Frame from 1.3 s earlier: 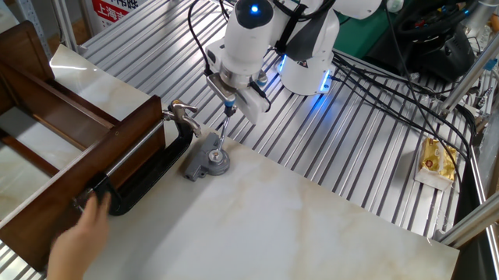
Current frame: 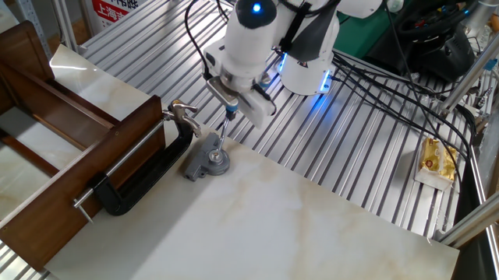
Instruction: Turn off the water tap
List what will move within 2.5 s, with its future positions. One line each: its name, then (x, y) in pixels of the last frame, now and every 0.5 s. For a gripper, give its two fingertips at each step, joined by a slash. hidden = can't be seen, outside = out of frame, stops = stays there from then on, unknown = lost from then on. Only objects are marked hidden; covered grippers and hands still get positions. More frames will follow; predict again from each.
gripper: (230, 118)/(230, 118) (239, 114)/(239, 114) (242, 106)/(242, 106) (240, 95)/(240, 95) (238, 96)/(238, 96) (235, 93)/(235, 93)

